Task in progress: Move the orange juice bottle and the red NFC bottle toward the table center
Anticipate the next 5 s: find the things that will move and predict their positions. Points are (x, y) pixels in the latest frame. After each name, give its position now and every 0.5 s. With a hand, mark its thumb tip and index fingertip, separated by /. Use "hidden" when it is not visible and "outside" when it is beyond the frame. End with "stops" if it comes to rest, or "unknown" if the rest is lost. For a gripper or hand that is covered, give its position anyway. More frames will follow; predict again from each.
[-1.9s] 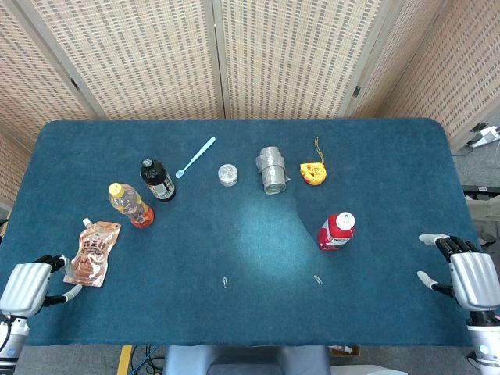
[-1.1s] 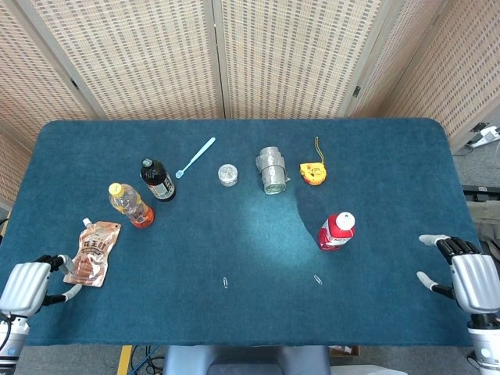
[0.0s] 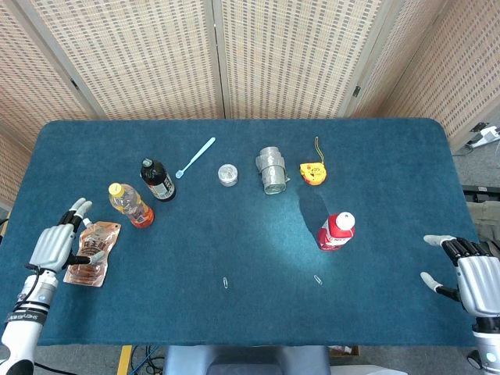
orange juice bottle with yellow cap: (131, 205) (131, 205) (131, 205) (131, 205) (131, 205) (134, 207) (146, 209) (161, 208) (175, 208) (190, 208) (198, 203)
left robot hand: (103, 253)/(91, 203) (99, 246)/(84, 198) (112, 232)/(99, 184) (128, 226)/(113, 181) (141, 219)/(123, 178) (146, 219)/(130, 188) (159, 220)/(144, 189) (173, 219)/(158, 187) (188, 218)/(172, 186) (201, 220)/(187, 186) (210, 215)/(196, 182)
right robot hand: (422, 273)/(424, 237) (423, 273)/(425, 237) (424, 273)/(427, 237) (426, 273)/(429, 237) (427, 273)/(431, 237) (429, 272)/(432, 236) (430, 273)/(433, 237) (431, 272)/(436, 236) (433, 273)/(438, 236) (437, 273)/(443, 236) (439, 272)/(446, 236)

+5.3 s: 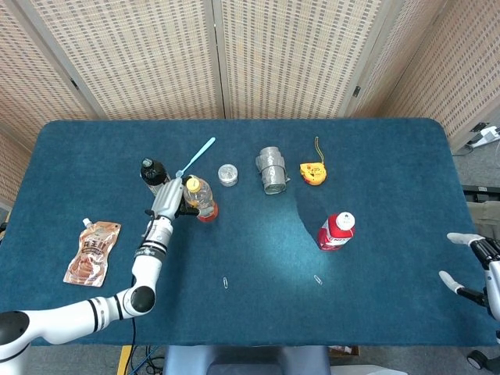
orange juice bottle with yellow cap: (201, 198) (205, 193) (209, 191) stops
left robot hand: (212, 210)/(198, 178) (216, 204)/(202, 172) (221, 200)/(205, 169) (225, 201)/(210, 168) (222, 199)/(207, 154) (216, 198)/(199, 150) (207, 203)/(191, 154) (192, 212)/(177, 162) (174, 223)/(160, 172) (144, 239)/(132, 189) (113, 264)/(107, 213)
right robot hand: (440, 272)/(448, 235) (441, 273)/(448, 235) (441, 272)/(449, 235) (441, 273)/(449, 235) (439, 273)/(447, 236) (438, 273)/(444, 237) (436, 274)/(441, 237) (434, 274)/(439, 237) (432, 273)/(438, 237) (423, 264)/(429, 228) (398, 252)/(404, 213)

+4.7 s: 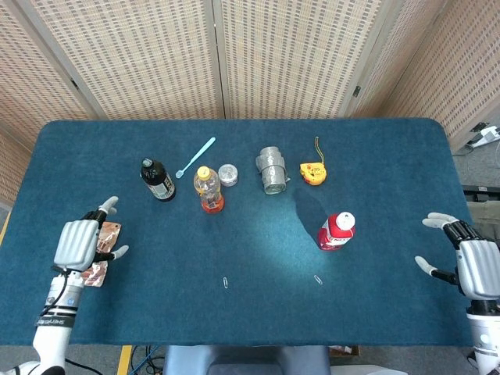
red NFC bottle with white cap: (336, 232) (336, 232) (336, 232) (336, 232) (336, 233) (328, 225) (307, 212) (286, 208) (275, 205) (268, 207) (266, 209)
left robot hand: (127, 248)/(117, 198) (101, 279)/(98, 227) (94, 283)/(89, 233) (90, 286)/(83, 237) (88, 285)/(81, 236) (87, 285)/(80, 235) (84, 284)/(76, 234) (80, 282)/(72, 233) (78, 282)/(68, 232) stops
right robot hand: (416, 258)/(423, 222) (383, 248)/(388, 205) (357, 247)/(359, 205) (337, 245)/(335, 205) (328, 245)/(326, 215) (318, 237)/(317, 210) (297, 224)/(295, 198) (277, 219)/(273, 194) (266, 217)/(262, 192) (260, 218)/(256, 194) (257, 221)/(253, 197)

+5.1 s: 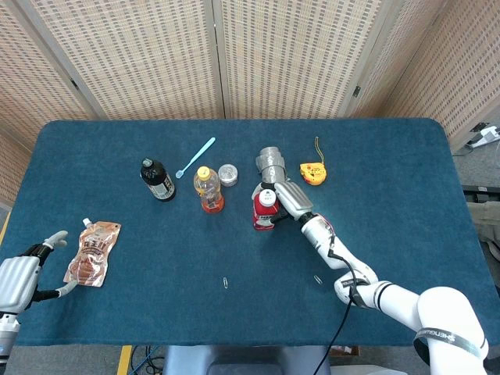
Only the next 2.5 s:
left robot hand: (77, 282)/(66, 233) (77, 284)/(69, 234) (81, 285)/(73, 236) (85, 285)/(78, 237) (88, 284)/(82, 237) (90, 285)/(84, 237)
right robot hand: (257, 222)/(252, 198) (262, 221)/(252, 174) (268, 223)/(255, 173) (312, 226)/(295, 180) (384, 243)/(377, 199) (430, 273)/(432, 227)

